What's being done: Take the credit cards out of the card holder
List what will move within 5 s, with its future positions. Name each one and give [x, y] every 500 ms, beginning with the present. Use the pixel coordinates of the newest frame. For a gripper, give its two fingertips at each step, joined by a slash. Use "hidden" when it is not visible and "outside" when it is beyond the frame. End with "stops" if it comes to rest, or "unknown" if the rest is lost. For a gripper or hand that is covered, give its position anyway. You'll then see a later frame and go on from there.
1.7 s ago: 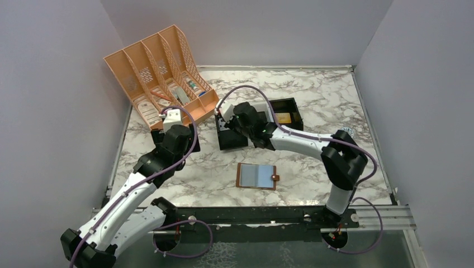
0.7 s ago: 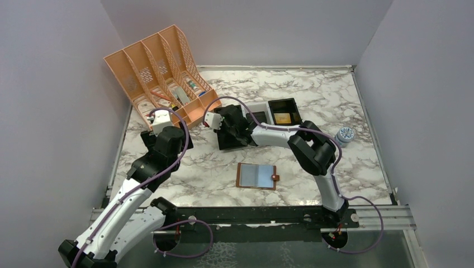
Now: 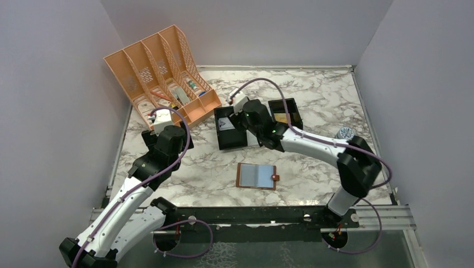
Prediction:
brown leather card holder: [256, 176] [256, 176] [256, 176] [256, 176] [257, 176] [256, 176] [246, 179] [248, 177] [251, 175] stops
robot's right gripper: [233, 118]/[242, 110] [245, 157]/[253, 154] [245, 169]/[253, 167] [240, 173]/[250, 170] [242, 173]/[246, 172] [244, 174]/[244, 174] [243, 169]/[244, 169] [249, 169]/[250, 169] [257, 163]/[258, 162] [256, 156]/[262, 153] [246, 172]/[254, 166]

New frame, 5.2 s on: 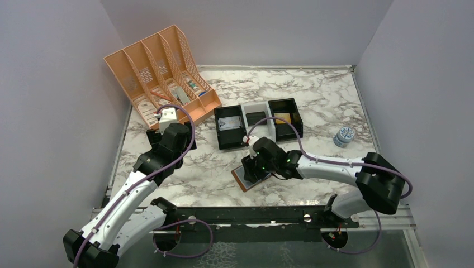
robot's left gripper: [163, 142]/[187, 137] [164, 142]/[188, 137] [165, 142]/[189, 138] [183, 145]/[206, 143] [216, 163]/[232, 161] [226, 172]/[239, 168] [230, 170]/[239, 165] [236, 169]/[242, 166] [240, 169]/[242, 168] [245, 172]/[254, 168] [254, 171]/[264, 168]
robot's right gripper: [245, 177]/[253, 171] [240, 179]/[248, 172] [242, 175]/[243, 173] [239, 176]/[240, 175] [240, 175]/[241, 175] [240, 174]/[240, 174] [240, 174]/[240, 174] [239, 175]/[240, 175] [240, 173]/[246, 170] [263, 161]/[270, 161] [268, 165]/[276, 165]

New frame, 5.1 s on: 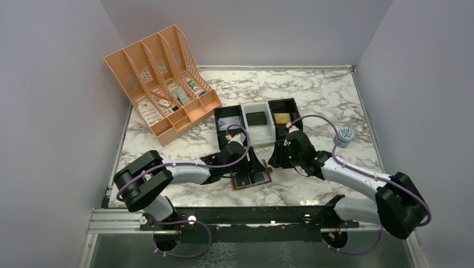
robot's left gripper: [255, 172]/[265, 169] [245, 169]/[258, 167] [248, 174]/[256, 172] [251, 174]/[255, 173] stops
robot's right gripper: [269, 162]/[277, 162] [260, 163]/[264, 162] [260, 171]/[262, 171] stops

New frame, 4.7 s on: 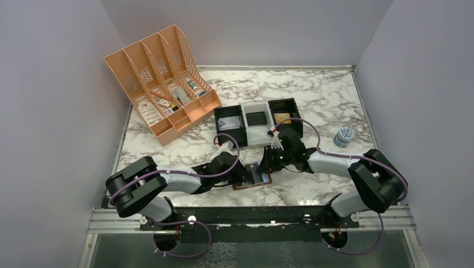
black credit card: [255, 173] [254, 173] [250, 174] [249, 174] [246, 174] [242, 170] [235, 159] [235, 157] [240, 158] [242, 158] [244, 158]
robot's left gripper: [249, 176]/[252, 175] [252, 175]/[253, 175] [248, 175]/[248, 175] [248, 175]/[250, 174] [250, 173]/[250, 173] [243, 172]/[243, 172] [236, 158]/[237, 158] [235, 157]/[235, 157] [241, 158]/[241, 158] [244, 160]/[244, 160] [245, 159]/[245, 159]
robot's right gripper: [258, 170]/[260, 170] [258, 169]/[261, 169] [260, 168]/[262, 167] [256, 172]/[259, 172] [256, 171]/[259, 170] [256, 159]/[265, 157] [260, 153]/[272, 152] [251, 158]/[256, 155] [248, 160]/[248, 158] stops

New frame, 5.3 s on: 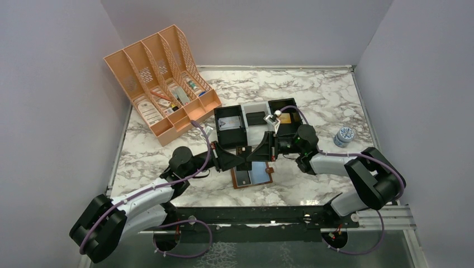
black credit card: [244, 158] [254, 141] [265, 123] hidden hidden hidden hidden hidden [258, 120] stops
robot's left gripper: [244, 159]/[245, 159] [232, 156]/[242, 157] [205, 139]/[226, 138] [188, 142]/[211, 142] [180, 141]/[204, 140] stops
robot's right gripper: [246, 159]/[246, 158] [253, 144]/[253, 143] [267, 125]/[268, 125] [265, 120]/[266, 120] [260, 116]/[261, 116] [258, 116]/[259, 115] [256, 117]/[257, 115] [256, 118]/[256, 117] [255, 117]/[256, 116] [255, 119]/[255, 117] [255, 123]/[256, 118]

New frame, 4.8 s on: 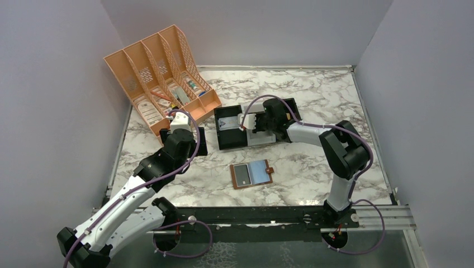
dark gray credit card: [241, 175] [241, 175] [241, 175] [241, 175] [241, 175] [241, 175] [242, 175] [244, 174] [247, 173] [251, 173] [254, 173]
robot's left gripper: [180, 141]/[203, 140] [180, 141]/[204, 141] [187, 142]/[210, 143] [214, 159]/[231, 161] [229, 170]/[239, 171] [236, 174]/[242, 175] stops
robot's right gripper: [255, 119]/[255, 118] [255, 122]/[255, 117] [255, 107]/[260, 102] [252, 158]/[256, 158] [248, 165]/[251, 166] [247, 173]/[250, 173] [248, 173]/[250, 173] [249, 173]/[249, 173] [252, 170]/[253, 170] [258, 171]/[259, 171] [261, 170]/[261, 170]

